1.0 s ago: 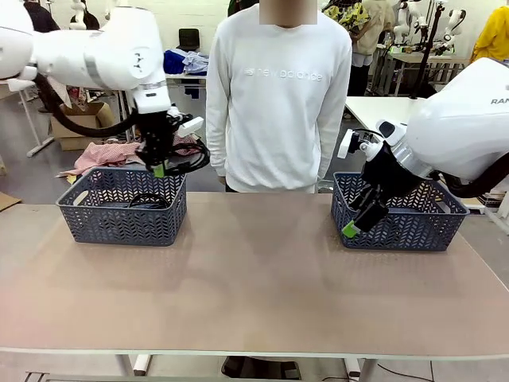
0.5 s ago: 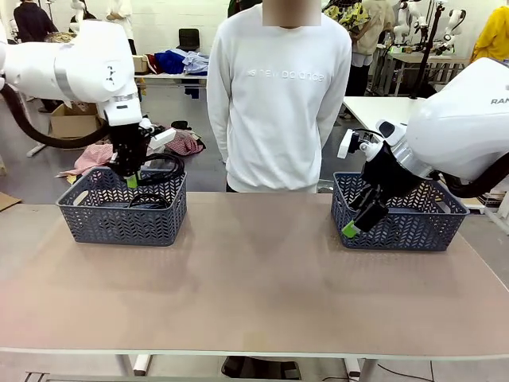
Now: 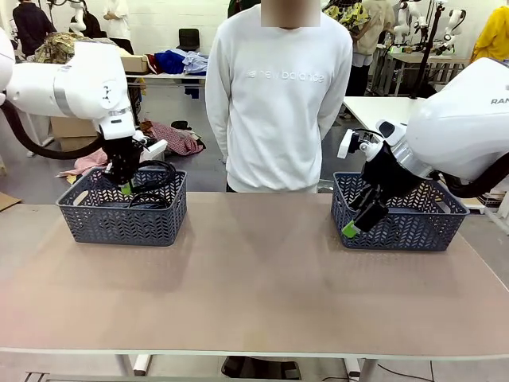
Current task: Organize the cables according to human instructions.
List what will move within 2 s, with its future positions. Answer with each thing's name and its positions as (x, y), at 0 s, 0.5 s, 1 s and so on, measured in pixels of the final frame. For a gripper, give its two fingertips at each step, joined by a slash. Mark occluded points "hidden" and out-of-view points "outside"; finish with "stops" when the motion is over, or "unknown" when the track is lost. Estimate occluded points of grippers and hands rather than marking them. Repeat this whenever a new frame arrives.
coiled black cable: (149, 177) (146, 181) (146, 203) stops
robot's left gripper: (127, 193)/(130, 191) (126, 197)/(130, 193) (124, 195)/(135, 183) (123, 190)/(139, 173) (126, 187)/(141, 169)

